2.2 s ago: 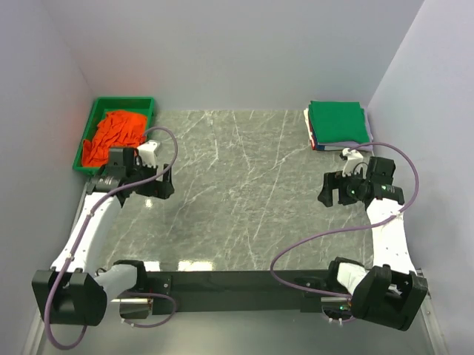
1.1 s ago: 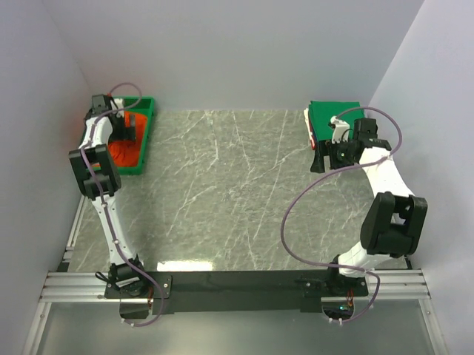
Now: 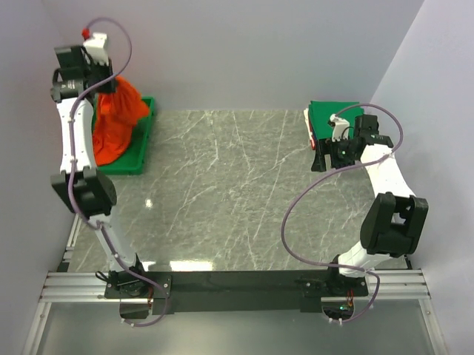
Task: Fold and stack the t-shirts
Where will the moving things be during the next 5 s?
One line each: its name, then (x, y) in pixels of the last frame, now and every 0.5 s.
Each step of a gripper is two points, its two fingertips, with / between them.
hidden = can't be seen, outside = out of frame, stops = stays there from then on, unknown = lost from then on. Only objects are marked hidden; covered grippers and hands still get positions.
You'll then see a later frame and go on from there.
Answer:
orange t-shirt: (116, 121) (187, 109) (215, 154) (219, 192) (219, 192) (219, 192) (224, 191) (232, 189) (234, 184) (237, 178) (241, 169)
robot's left gripper: (118, 82)/(118, 82) (160, 55)/(160, 55) (188, 121)/(202, 131) (207, 172)/(216, 188) (215, 185)/(223, 202) (190, 159)/(204, 169) (186, 154)/(186, 154) (189, 156)/(201, 161) (199, 171)/(199, 171) (170, 149)/(170, 149) (162, 143)/(162, 143)
robot's right gripper: (312, 169)/(330, 166) (312, 171)/(330, 167) (312, 171)/(330, 167) (293, 182)/(306, 179) (274, 189)/(285, 190) (264, 189)/(270, 189) (277, 186)/(277, 186) (297, 181)/(297, 181) (303, 181)/(303, 181) (322, 168)/(322, 168) (332, 145)/(332, 145)

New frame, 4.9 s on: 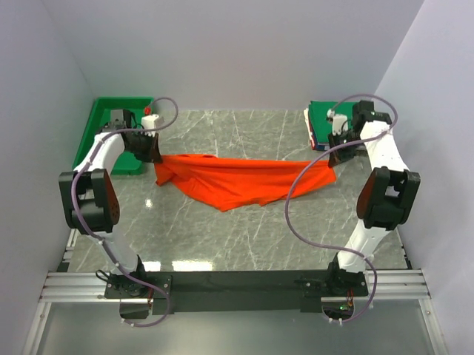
orange t-shirt: (240, 179) (242, 144) (219, 160) (218, 189) (218, 191) (220, 189) (226, 184) (223, 196) (226, 205) stops
robot's left gripper: (162, 161)/(162, 161) (160, 119)/(160, 119) (175, 78)/(175, 78) (184, 136)/(194, 138) (179, 186)/(191, 190) (188, 204)/(195, 204) (176, 182)/(176, 182) (157, 208)/(159, 208) (184, 149)/(194, 154) (190, 151)/(201, 154) (207, 146)/(214, 148)
robot's right gripper: (330, 166)/(330, 166) (333, 136)/(333, 136) (286, 204)/(286, 204) (265, 199)/(272, 190) (261, 180)/(270, 175) (257, 183)/(263, 181) (296, 163)/(296, 163) (305, 231)/(306, 231) (283, 176)/(289, 173) (264, 175)/(273, 174) (266, 176)/(266, 176)

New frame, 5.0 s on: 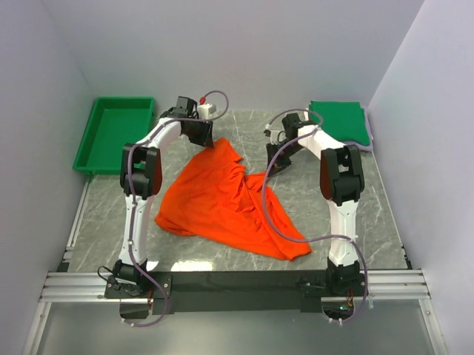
orange t-shirt: (226, 206) (235, 203) (235, 206) (235, 206) (235, 206) (235, 206) (235, 205) (236, 205) (236, 197) (238, 148) (246, 112)
robot's left gripper: (209, 146)/(213, 147) (174, 150)/(174, 150) (169, 163)/(170, 163) (170, 151)/(176, 152) (171, 153)/(178, 154) (196, 136)/(204, 140) (212, 137)/(222, 143) (219, 140)/(226, 145) (212, 135)/(212, 135) (161, 72)/(161, 72) (120, 68)/(120, 68)
robot's right gripper: (267, 176)/(267, 176) (280, 164)/(280, 164) (276, 201)/(282, 196) (268, 200)/(275, 196) (264, 205)/(271, 201) (270, 201)/(270, 201) (289, 188)/(289, 188) (302, 174)/(302, 174) (306, 164)/(306, 164) (325, 121)/(325, 121) (374, 86)/(374, 86)

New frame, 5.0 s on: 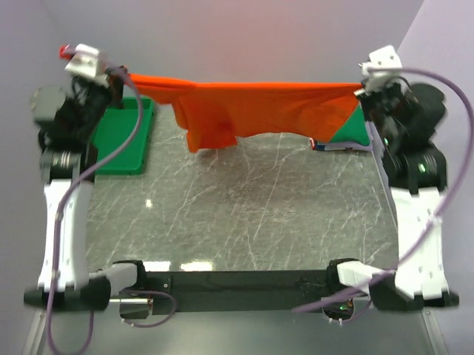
orange t-shirt: (248, 110) (246, 160) (253, 214) (242, 212) (234, 192) (233, 184) (234, 185) (234, 185) (234, 185) (227, 189) (227, 189)
robot's left gripper: (124, 67)/(124, 67) (63, 90)/(63, 90) (132, 133)/(132, 133) (158, 164)/(158, 164) (166, 127)/(166, 127) (185, 121)/(185, 121) (166, 120)/(175, 122) (164, 133)/(171, 134) (165, 168)/(170, 168) (157, 147)/(166, 149) (167, 187)/(173, 192)
robot's right gripper: (370, 85)/(370, 85) (444, 91)/(444, 91) (348, 115)/(348, 115) (306, 141)/(306, 141) (297, 115)/(297, 115) (307, 119)/(307, 119) (302, 128)/(313, 117) (309, 154)/(311, 153) (315, 196)/(315, 196) (303, 220)/(303, 220) (308, 200)/(308, 200)

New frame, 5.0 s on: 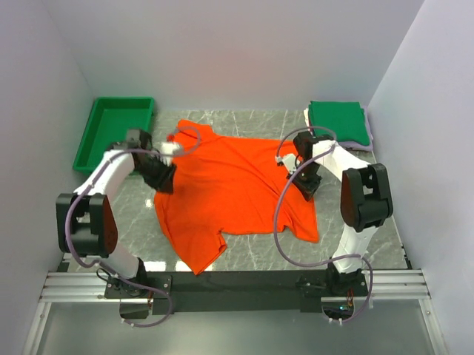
orange t-shirt: (227, 189) (230, 193) (226, 198) stops
robot's left gripper: (167, 188)/(173, 192) (157, 225)/(161, 232) (148, 199)/(154, 209) (156, 196)/(163, 202) (152, 219)/(159, 225) (166, 149)/(176, 156) (169, 142)/(180, 147) (169, 138)/(180, 143) (168, 129)/(180, 133) (176, 127)/(187, 129) (182, 130)/(186, 130)
robot's right gripper: (308, 200)/(308, 200) (316, 210)/(316, 210) (311, 195)/(314, 192) (307, 221)/(309, 218) (305, 211)/(310, 205) (301, 141)/(309, 137) (301, 141)/(308, 138) (300, 145)/(306, 143) (304, 147)/(304, 147) stops

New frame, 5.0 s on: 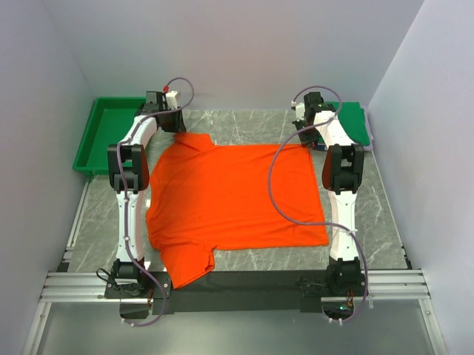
robot's left gripper: (181, 130)/(186, 131) (186, 120)/(186, 120) (184, 108)/(184, 108) (177, 138)/(177, 138) (181, 176)/(181, 176) (175, 182)/(184, 187) (193, 175)/(201, 179) (204, 183)/(204, 183) (202, 200)/(205, 205) (184, 186)/(189, 190) (197, 209)/(200, 213)
robot's right gripper: (304, 146)/(304, 146) (304, 145)/(304, 145) (305, 135)/(305, 135) (306, 144)/(306, 144) (310, 161)/(310, 161) (309, 167)/(314, 162) (304, 169)/(308, 167) (307, 176)/(310, 174) (309, 177)/(311, 175) (301, 173)/(304, 171) (299, 175)/(302, 173)

